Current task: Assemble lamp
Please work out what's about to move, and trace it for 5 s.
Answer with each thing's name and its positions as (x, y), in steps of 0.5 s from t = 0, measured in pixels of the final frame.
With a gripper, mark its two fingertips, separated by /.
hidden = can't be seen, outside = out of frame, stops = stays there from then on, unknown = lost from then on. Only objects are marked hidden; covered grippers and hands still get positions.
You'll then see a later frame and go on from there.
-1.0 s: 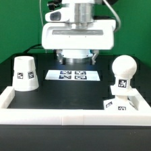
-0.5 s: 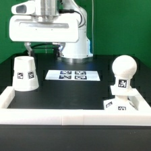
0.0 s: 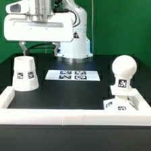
white lamp shade: (25, 74) (25, 74) (25, 74) (25, 74) (26, 72) (31, 70) (48, 60) (61, 53) (71, 49) (100, 33) (117, 31)
gripper: (28, 56)/(51, 56) (25, 55)/(47, 55) (25, 59)/(46, 60) (26, 62)/(45, 63) (35, 63)/(38, 63) (38, 63)/(39, 63) (57, 49)/(59, 49) (69, 42)/(71, 42) (80, 37)/(82, 37) (110, 21)/(111, 21) (130, 15)/(132, 15)

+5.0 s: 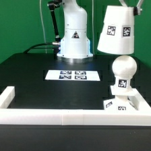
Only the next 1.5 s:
white lamp shade: (117, 31) (123, 44) (125, 62) (122, 67)
gripper: (130, 15)/(132, 15) (138, 30)/(140, 30) (140, 49)/(142, 49) (137, 54)/(139, 54)

